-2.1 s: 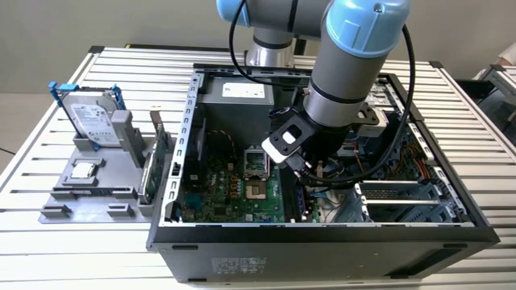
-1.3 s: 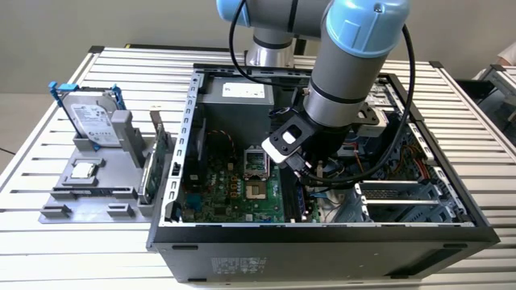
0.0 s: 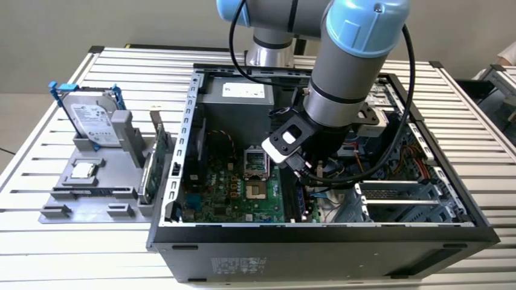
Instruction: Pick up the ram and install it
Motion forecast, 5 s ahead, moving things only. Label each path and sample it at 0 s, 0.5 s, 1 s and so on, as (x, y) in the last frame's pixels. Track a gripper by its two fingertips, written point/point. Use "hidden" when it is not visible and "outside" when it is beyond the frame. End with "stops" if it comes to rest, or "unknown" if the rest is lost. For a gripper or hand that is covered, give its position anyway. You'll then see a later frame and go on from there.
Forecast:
gripper: (300, 185)/(300, 185) (300, 185)/(300, 185) (300, 184)/(300, 184) (301, 182)/(301, 182) (302, 179)/(302, 179) (304, 175)/(304, 175) (305, 171)/(305, 171) (306, 167)/(306, 167) (308, 163)/(308, 163) (309, 159)/(309, 159) (310, 156)/(310, 156)

